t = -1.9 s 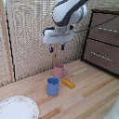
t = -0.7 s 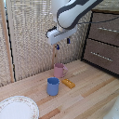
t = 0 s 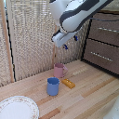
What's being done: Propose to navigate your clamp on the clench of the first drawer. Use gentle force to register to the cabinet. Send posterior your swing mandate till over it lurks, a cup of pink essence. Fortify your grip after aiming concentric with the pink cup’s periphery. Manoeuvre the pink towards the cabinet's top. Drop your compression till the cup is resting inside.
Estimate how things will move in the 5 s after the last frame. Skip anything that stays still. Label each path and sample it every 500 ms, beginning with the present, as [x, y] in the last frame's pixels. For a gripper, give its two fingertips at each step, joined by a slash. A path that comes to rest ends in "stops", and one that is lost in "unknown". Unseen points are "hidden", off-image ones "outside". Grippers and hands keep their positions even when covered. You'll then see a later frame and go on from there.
gripper: [75, 41]/[67, 48] [80, 39]/[72, 47] [82, 36]/[75, 45] [86, 32]/[79, 43] [90, 30]/[85, 41] [96, 28]/[91, 39] [106, 26]/[102, 37] [114, 27]/[109, 38] [115, 28]/[111, 38] [114, 30]/[113, 33] [111, 31]/[110, 33]

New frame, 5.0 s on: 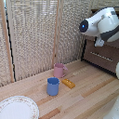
brown fabric drawer with metal handle: [105, 30] [102, 31] [101, 33] stops
gripper: [111, 31]/[110, 33] [107, 32]/[106, 34] [99, 35]/[99, 37] [101, 33]/[100, 37] [99, 25]/[96, 36] [98, 30]/[93, 41] [95, 37]/[91, 48] [94, 41]/[88, 51] [92, 44]/[86, 53] [92, 39]/[86, 49] [92, 41]/[84, 50]

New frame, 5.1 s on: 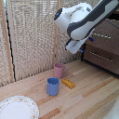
pink mug: [59, 70] [59, 70] [59, 70] [59, 70] [59, 70] [59, 70] [59, 70] [59, 70] [58, 70] [57, 70] [57, 67]
gripper: [92, 41]/[84, 50] [88, 43]/[80, 51] [81, 43]/[73, 51] [75, 46]/[67, 52] [70, 50]/[62, 55] [69, 54]/[61, 58] [69, 59]/[61, 63] [66, 67]/[59, 71] [64, 68]/[59, 70] [61, 69]/[61, 69] [61, 67]/[61, 67]

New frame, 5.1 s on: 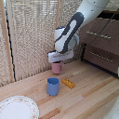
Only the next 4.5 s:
pink mug: [57, 67] [59, 57] [61, 46] [65, 35] [70, 25] [74, 15] [80, 5] [89, 1] [103, 0] [108, 4]
gripper: [62, 66]/[61, 66] [63, 57]/[63, 57] [66, 47]/[66, 47] [70, 36]/[70, 36] [75, 26]/[75, 26] [79, 16]/[79, 16] [84, 4]/[83, 4] outside outside [116, 3]/[116, 3]

